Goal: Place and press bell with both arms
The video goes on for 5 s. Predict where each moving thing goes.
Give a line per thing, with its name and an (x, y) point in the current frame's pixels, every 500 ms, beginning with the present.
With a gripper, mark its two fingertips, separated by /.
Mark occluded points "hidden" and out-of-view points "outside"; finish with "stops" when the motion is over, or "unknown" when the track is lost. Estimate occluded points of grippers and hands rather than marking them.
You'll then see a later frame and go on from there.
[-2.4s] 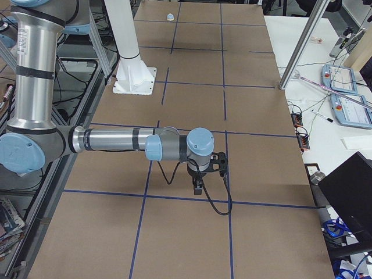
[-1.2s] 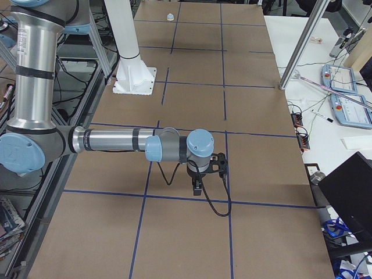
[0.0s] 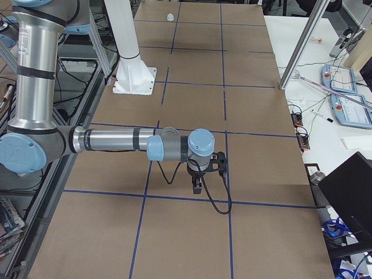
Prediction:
small blue and white bell: (170, 17) (170, 17) (170, 17) (170, 17) (170, 17) (170, 17) (170, 17) (171, 18) (177, 21) (184, 25) (194, 41)
robot's left gripper: (200, 2)/(198, 6) (195, 13)/(193, 17) (183, 15)/(181, 19) (177, 18)/(174, 22) (175, 18)/(172, 23) (173, 19)/(171, 23) (173, 19)/(170, 24) (173, 20)/(170, 24) (173, 23)/(171, 25) (182, 27)/(180, 29) (194, 41)/(194, 42)

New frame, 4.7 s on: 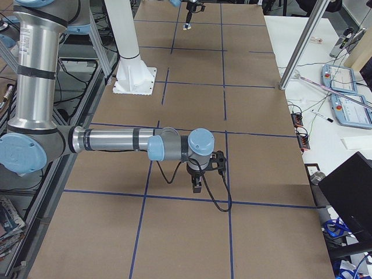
small blue and white bell: (187, 27) (199, 52) (210, 75) (211, 78) (211, 82) (212, 83) stops
robot's left gripper: (188, 32)/(188, 33) (200, 50)/(201, 52) (211, 77)/(212, 81) (212, 83)/(214, 88) (212, 82)/(214, 87) (213, 81)/(215, 87) (215, 76)/(217, 84) (211, 61)/(213, 67) (207, 50)/(209, 55) (205, 42)/(205, 47) (205, 42)/(204, 47)
robot's right gripper: (193, 169)/(195, 189) (193, 169)/(195, 189) (193, 169)/(194, 189) (193, 169)/(194, 188) (192, 169)/(194, 188) (192, 168)/(195, 187) (194, 165)/(197, 184) (204, 141)/(208, 157) (212, 98)/(213, 111) (210, 77)/(208, 82) (211, 75)/(211, 75)

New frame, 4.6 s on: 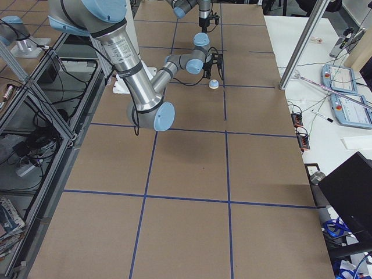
robot's left gripper: (205, 42)/(204, 47) (205, 42)/(204, 47) (205, 41)/(204, 47) (205, 41)/(204, 46) (205, 41)/(204, 46) (205, 40)/(204, 46) (207, 35)/(206, 40) (208, 17)/(205, 22) (205, 3)/(201, 7) outside/(200, 3) outside/(200, 3)
robot's right gripper: (209, 75)/(208, 80) (211, 76)/(211, 76) (213, 80)/(213, 80) (214, 82)/(214, 82) (214, 82)/(214, 82) (217, 79)/(217, 79) (219, 97)/(219, 97) (215, 143)/(215, 144) (196, 171)/(199, 188) (191, 176)/(194, 196) (192, 174)/(196, 194)

